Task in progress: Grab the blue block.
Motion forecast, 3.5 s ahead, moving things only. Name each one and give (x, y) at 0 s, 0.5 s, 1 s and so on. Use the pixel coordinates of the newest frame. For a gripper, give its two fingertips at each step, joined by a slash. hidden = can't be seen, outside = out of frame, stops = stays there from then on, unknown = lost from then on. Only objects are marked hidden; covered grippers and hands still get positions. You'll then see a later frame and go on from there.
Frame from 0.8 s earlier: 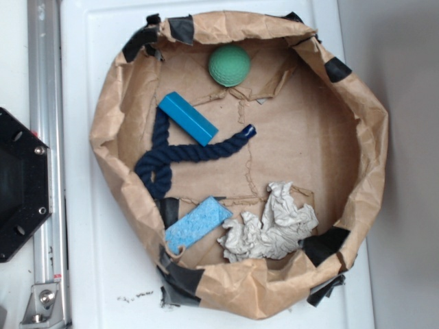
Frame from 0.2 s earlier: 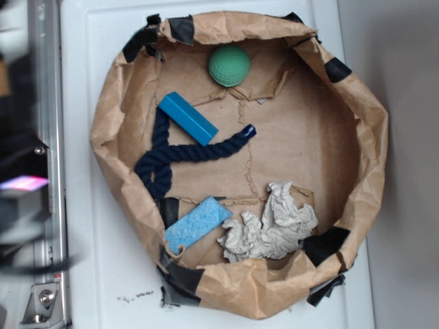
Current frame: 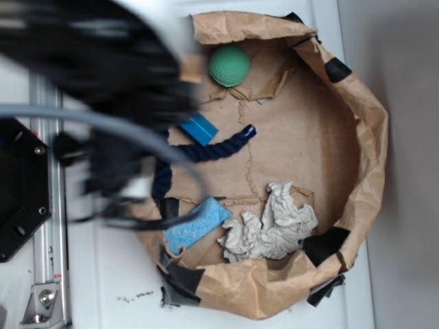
blue rectangular block: (188, 119) hidden (188, 119) (188, 117) (195, 114) (195, 115) (191, 117) (204, 101)
black robot gripper: (122, 164)/(141, 117) (170, 154)/(195, 110) (178, 137)/(208, 97) (178, 128)/(209, 92) (187, 124)/(207, 100) (188, 124)/(202, 105) (184, 125)/(198, 107) (197, 114)/(212, 89)

